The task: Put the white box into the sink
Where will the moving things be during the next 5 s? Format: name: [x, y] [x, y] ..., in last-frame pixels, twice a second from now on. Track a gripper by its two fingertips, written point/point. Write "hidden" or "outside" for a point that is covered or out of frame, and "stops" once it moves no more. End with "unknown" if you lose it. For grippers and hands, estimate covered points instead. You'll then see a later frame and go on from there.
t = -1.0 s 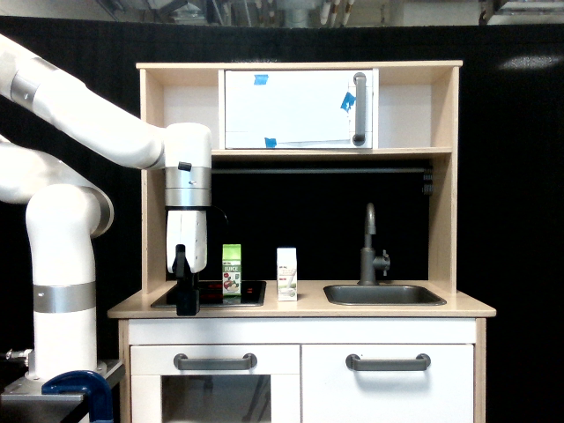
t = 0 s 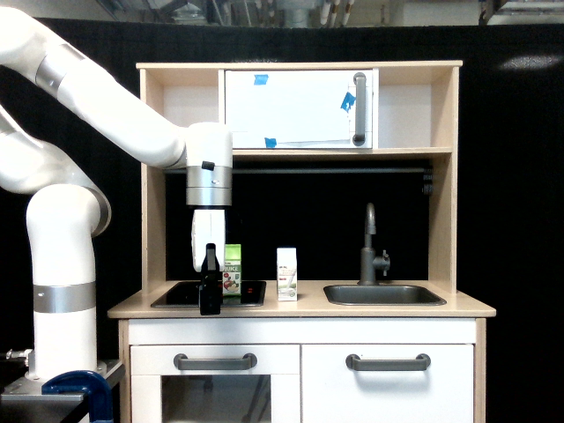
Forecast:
white carton box: [287, 274] [287, 274] [287, 274] [287, 274] [287, 274] [287, 274] [287, 274] [287, 274] [286, 274] [327, 257] [362, 259]
gripper: [208, 297]/[213, 306] [234, 281]/[257, 288] [243, 272]/[286, 276] [250, 266]/[296, 271] [255, 266]/[300, 270] [258, 267]/[303, 271] [266, 265]/[309, 269] [269, 266]/[310, 270] [285, 272]/[293, 273] [325, 259]/[325, 259] [360, 256]/[360, 256]

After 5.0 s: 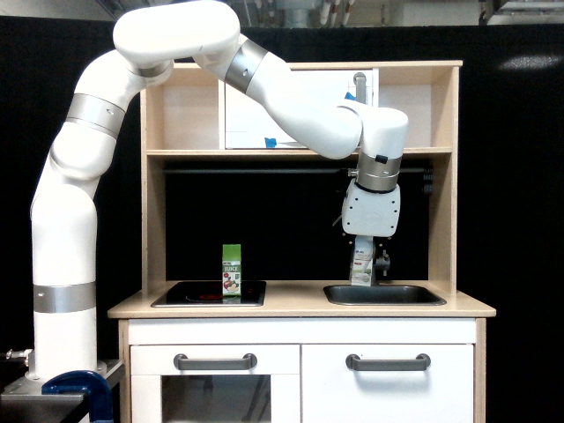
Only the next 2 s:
white carton box: [362, 259] [362, 279] [361, 299] stops
gripper: [360, 256]/[360, 256] [356, 249]/[389, 252] [352, 245]/[393, 249] [331, 231]/[374, 236] [295, 228]/[341, 232]

